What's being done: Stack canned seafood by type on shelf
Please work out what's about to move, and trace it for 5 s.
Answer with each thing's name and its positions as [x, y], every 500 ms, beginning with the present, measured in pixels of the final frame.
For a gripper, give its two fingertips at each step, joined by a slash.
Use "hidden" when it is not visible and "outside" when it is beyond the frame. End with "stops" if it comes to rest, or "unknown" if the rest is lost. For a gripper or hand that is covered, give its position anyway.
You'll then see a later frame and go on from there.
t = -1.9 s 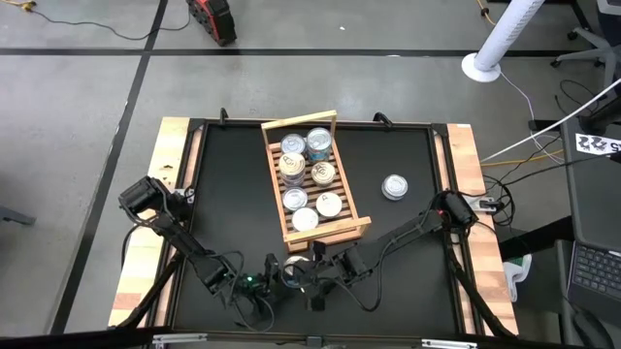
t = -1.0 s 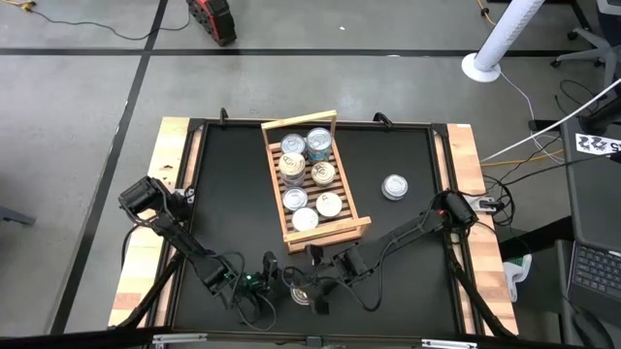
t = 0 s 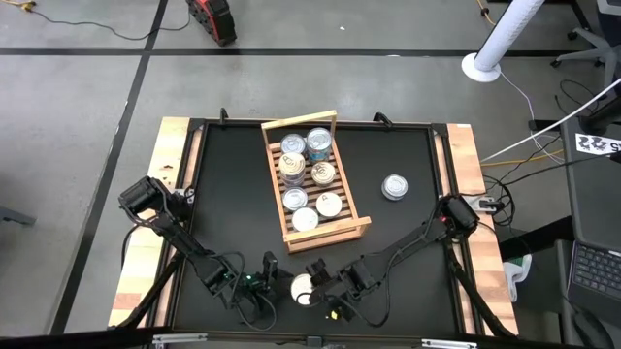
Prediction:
gold-lidded seafood can: [305, 289] [306, 288] [305, 289] [302, 289] [303, 279] [300, 276] [296, 273] stops
right gripper: [297, 277]/[307, 302] [298, 276]/[308, 301] [297, 277]/[307, 302] [295, 277]/[305, 302] [297, 269]/[305, 292] [293, 266]/[302, 289] [289, 264]/[297, 286] stops

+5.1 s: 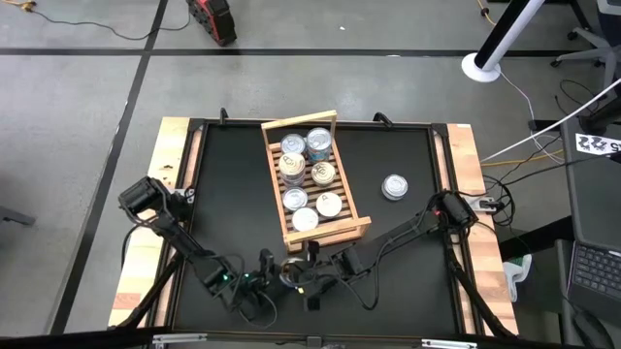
gold-lidded seafood can: [294, 272] [294, 272] [294, 272] [292, 274] [288, 276] [287, 277] [296, 289] [323, 272] [335, 210] [332, 181] [327, 175]
left gripper: [290, 269]/[291, 287] [293, 267]/[295, 284] [293, 267]/[295, 284] [292, 270]/[294, 284] [291, 271]/[292, 284] [291, 271]/[292, 284] [301, 283]/[300, 294] [327, 266]/[328, 277] [337, 205]/[341, 215] [331, 176]/[340, 185] [322, 170]/[337, 179]
right gripper: [288, 262]/[295, 284] [288, 262]/[295, 284] [288, 262]/[295, 284] [287, 263]/[294, 285] [284, 264]/[290, 287] [284, 261]/[290, 291] [297, 259]/[304, 283] [339, 228]/[341, 246] [365, 194]/[364, 211] [369, 177]/[371, 196] [368, 166]/[374, 189]

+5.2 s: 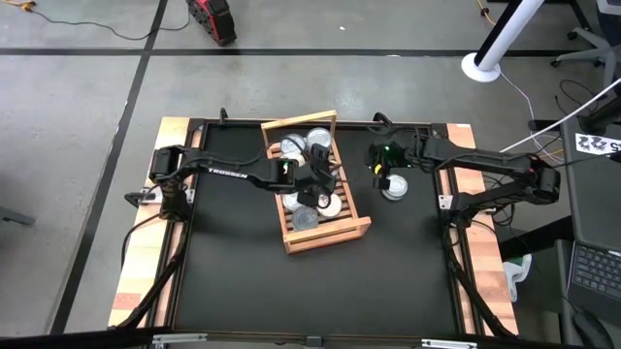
left gripper: [319, 168]/[336, 176] [317, 166]/[334, 175] [316, 165]/[334, 174] [315, 164]/[335, 175] [314, 163]/[336, 177] [313, 163]/[337, 178] [314, 163]/[338, 179] [312, 168]/[335, 186] [302, 168]/[323, 187] [293, 172]/[313, 192] [289, 181]/[308, 201]
right gripper: [368, 163]/[376, 186] [364, 167]/[372, 189] [362, 168]/[370, 190] [362, 168]/[370, 190] [362, 169]/[369, 191] [362, 170]/[370, 192] [365, 170]/[374, 193] [374, 166]/[384, 188] [393, 160]/[401, 185] [401, 164]/[406, 190] [396, 172]/[403, 197]

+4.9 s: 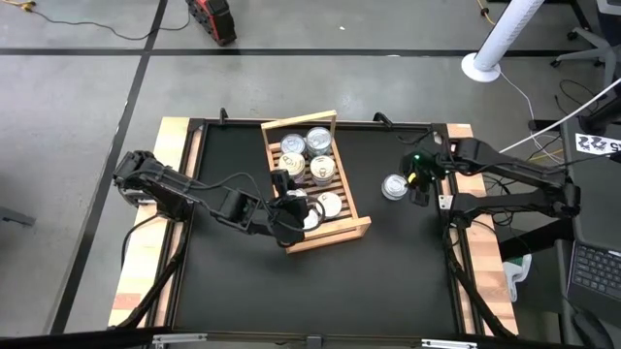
silver seafood can: [394, 187] [394, 187] [394, 187] [392, 200] [390, 212] [388, 229] [386, 248] [381, 260] [377, 273] stops
left gripper: [289, 181]/[308, 201] [289, 181]/[308, 201] [289, 181]/[308, 201] [290, 186]/[308, 206] [290, 190]/[308, 211] [288, 198]/[305, 221] [285, 209]/[301, 234] [285, 209]/[301, 234] [332, 245]/[339, 270] [356, 274]/[357, 291] [364, 281]/[362, 293]
right gripper: [398, 172]/[404, 197] [387, 174]/[400, 198] [383, 179]/[404, 193] [381, 193]/[403, 204] [378, 206]/[402, 215] [376, 223]/[401, 231] [375, 242]/[399, 251] [372, 251]/[392, 268] [370, 262]/[386, 283] [371, 263]/[384, 288] [373, 263]/[383, 289]

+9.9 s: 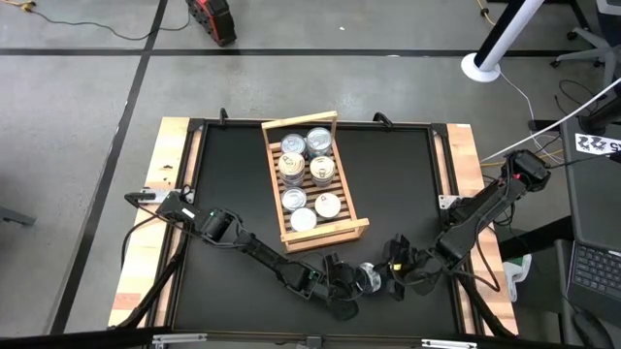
silver seafood can: [368, 278] [367, 279] [372, 278] [379, 281] [379, 284] [378, 287] [378, 287] [379, 285] [379, 285] [375, 288] [371, 289]
right gripper: [368, 266]/[372, 292] [367, 267]/[371, 292] [370, 266]/[373, 292] [377, 269]/[379, 293] [378, 272]/[381, 292] [379, 274]/[383, 291] [378, 275]/[384, 292] [376, 275]/[384, 293] [374, 275]/[383, 295] [371, 275]/[382, 296] [368, 272]/[382, 296]

